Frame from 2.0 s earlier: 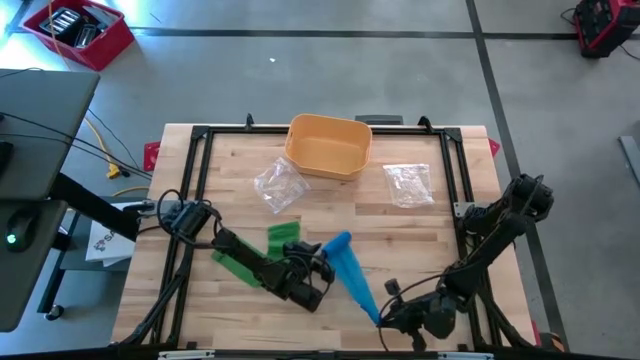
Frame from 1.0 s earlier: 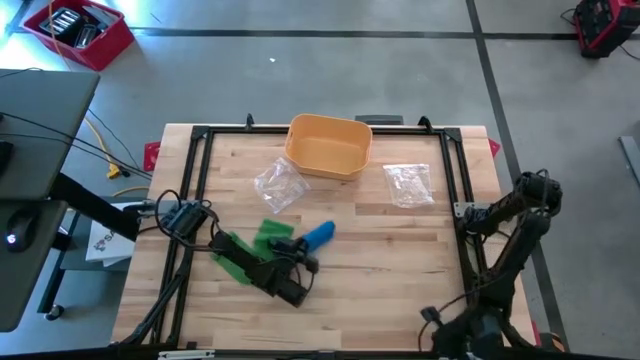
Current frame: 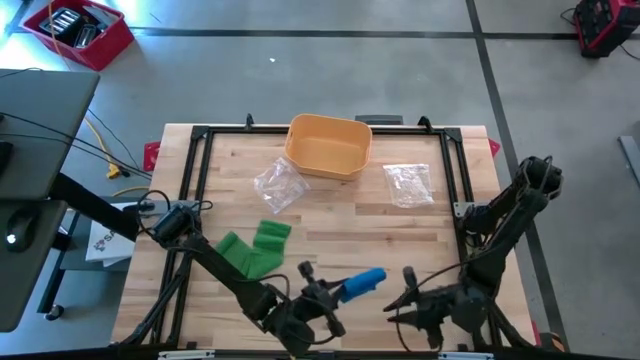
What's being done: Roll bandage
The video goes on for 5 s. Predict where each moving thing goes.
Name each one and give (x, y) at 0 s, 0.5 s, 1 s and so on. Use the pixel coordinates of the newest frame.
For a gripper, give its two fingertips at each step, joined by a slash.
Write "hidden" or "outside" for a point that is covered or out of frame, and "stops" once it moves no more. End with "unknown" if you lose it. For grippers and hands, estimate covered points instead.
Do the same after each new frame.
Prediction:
blue elastic bandage: (363, 283) (364, 281) (366, 280) (366, 279) (366, 280) (379, 298) (380, 330) (394, 303) (376, 263) (365, 264) (355, 288)
robot's left gripper: (351, 278)/(351, 279) (353, 277)/(354, 278) (348, 264)/(349, 265) (350, 265)/(350, 265) (350, 260)/(350, 260) (362, 294)/(362, 295) outside (373, 320)/(373, 321) (362, 269)/(362, 270) (352, 269)/(353, 270) (344, 287)/(344, 287)
robot's right gripper: (386, 319)/(383, 311) (373, 290)/(373, 280) (375, 296)/(375, 295) (384, 316)/(384, 316) (387, 319)/(387, 319) (385, 316)/(385, 316) (382, 289)/(382, 289) (413, 271)/(413, 271) (473, 357)/(473, 357) (487, 350)/(487, 350) (413, 306)/(412, 301)

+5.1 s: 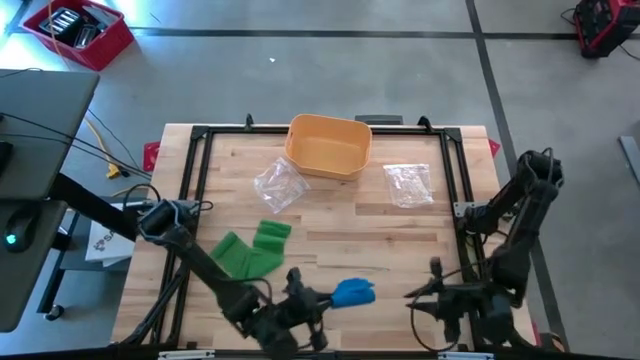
blue elastic bandage: (353, 293) (323, 325) (315, 314) (326, 312) (326, 314) (326, 315) (326, 318) (337, 310) (348, 302) (367, 312) (367, 302)
robot's left gripper: (340, 294)/(340, 295) (307, 327)/(307, 328) (299, 318)/(299, 319) (309, 322)/(309, 323) (309, 323)/(309, 324) (310, 322)/(310, 323) (311, 322)/(311, 323) (320, 322)/(320, 323) (325, 323)/(325, 323) (327, 311)/(328, 312) (337, 303)/(340, 308)
robot's right gripper: (405, 306)/(404, 298) (360, 301)/(354, 288) (344, 313)/(340, 299) (342, 298)/(341, 284) (353, 305)/(352, 292) (355, 305)/(355, 291) (349, 314)/(346, 300) (331, 282)/(331, 281) (358, 271)/(358, 271) (423, 331)/(423, 331) (400, 306)/(400, 306)

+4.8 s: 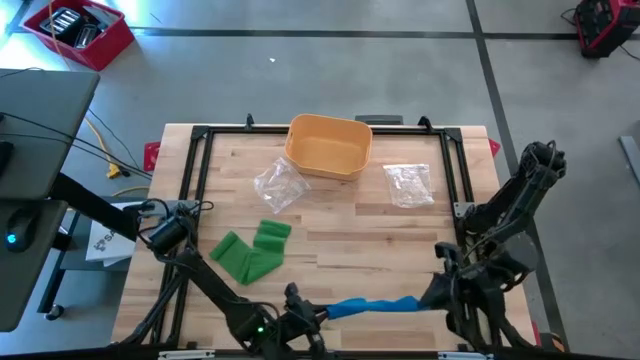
blue elastic bandage: (372, 306) (360, 297) (359, 294) (364, 292) (359, 257) (363, 250) (369, 261) (370, 260) stops
robot's left gripper: (332, 307)/(332, 309) (340, 297)/(344, 306) (338, 299)/(343, 311) (357, 325)/(359, 341) (342, 327)/(345, 343) (337, 305)/(344, 319) (333, 295)/(339, 306) (338, 284)/(344, 295) (348, 277)/(353, 288) (354, 280)/(359, 290) (369, 282)/(371, 290)
robot's right gripper: (421, 309)/(421, 309) (385, 307)/(385, 307) (379, 293)/(379, 293) (361, 232)/(361, 232) (370, 230)/(370, 230) (368, 235)/(368, 235) (379, 258)/(379, 258) (380, 248)/(380, 248) (386, 249)/(386, 249) (385, 244)/(385, 244) (377, 232)/(377, 232)

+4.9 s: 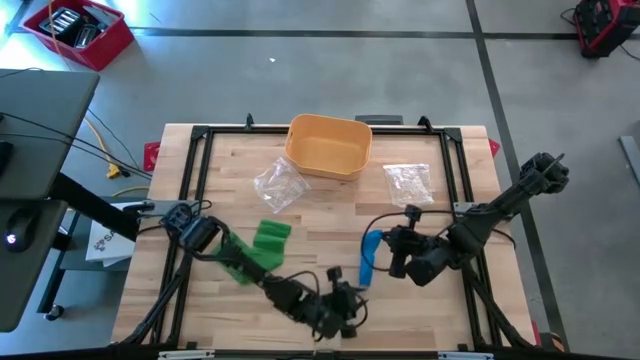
blue elastic bandage: (370, 256) (367, 252) (363, 246) (355, 215) (344, 190) (346, 207) (353, 216) (361, 224) (365, 242) (372, 278) (358, 269)
robot's left gripper: (366, 289)/(368, 298) (370, 266)/(372, 271) (353, 263)/(355, 267) (352, 290)/(353, 294) (350, 295)/(351, 299) (347, 299)/(348, 304) (350, 294)/(352, 299) (347, 290)/(349, 295) (344, 291)/(346, 296) (341, 290)/(344, 295) (333, 298)/(335, 303)
robot's right gripper: (378, 234)/(378, 234) (376, 226)/(376, 226) (375, 224)/(375, 224) (368, 177)/(368, 177) (358, 182)/(358, 182) (366, 214)/(366, 214) (373, 244)/(373, 244) (367, 238)/(367, 238) (375, 238)/(375, 238) (374, 263)/(374, 263) (356, 254)/(356, 254)

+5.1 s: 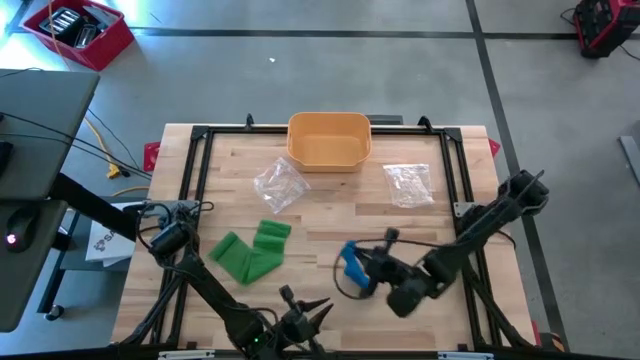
blue elastic bandage: (354, 265) (335, 265) (307, 271) (299, 275) (300, 275) (306, 274) (307, 274) (313, 277) (328, 285) (342, 285) (361, 307)
robot's left gripper: (330, 299)/(332, 304) (318, 313)/(320, 318) (317, 313)/(319, 318) (328, 293)/(331, 296) (307, 267)/(311, 269) (301, 261)/(304, 264) (301, 260)/(304, 263) (302, 261)/(305, 264) (308, 265)/(310, 268) (313, 263)/(315, 266) (338, 246)/(339, 250)
robot's right gripper: (349, 246)/(349, 246) (313, 240)/(315, 231) (300, 252)/(301, 237) (333, 264)/(327, 253) (321, 265)/(316, 255) (318, 262)/(313, 252) (311, 263)/(305, 255) (330, 274)/(324, 267) (357, 282)/(355, 280) (377, 289)/(377, 288) (393, 316)/(393, 316)

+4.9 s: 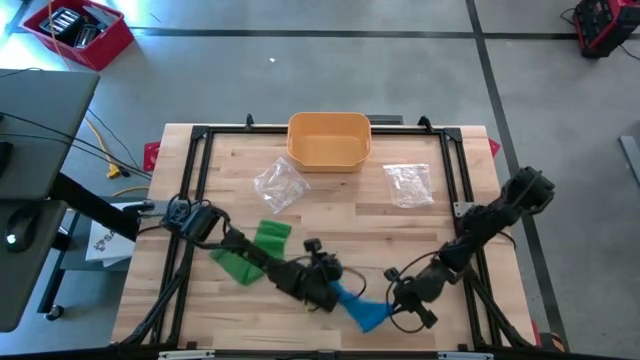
blue elastic bandage: (360, 308) (364, 302) (357, 296) (354, 291) (356, 289) (356, 290) (357, 291) (360, 290) (365, 291) (370, 296) (373, 295)
robot's left gripper: (336, 252)/(337, 256) (354, 247)/(354, 251) (342, 278)/(343, 282) (317, 277)/(319, 280) (335, 264)/(338, 268) (336, 249)/(340, 260) (331, 245)/(334, 256) (336, 257)/(336, 258) (320, 226)/(320, 226) (315, 216)/(315, 216) (344, 241)/(344, 241)
robot's right gripper: (390, 315)/(390, 315) (389, 311)/(388, 311) (387, 310)/(387, 310) (387, 310)/(387, 310) (386, 310)/(386, 310) (386, 310)/(386, 310) (386, 310)/(386, 310) (385, 309)/(385, 309) (395, 319)/(395, 319) (409, 335)/(409, 335) (395, 313)/(395, 313)

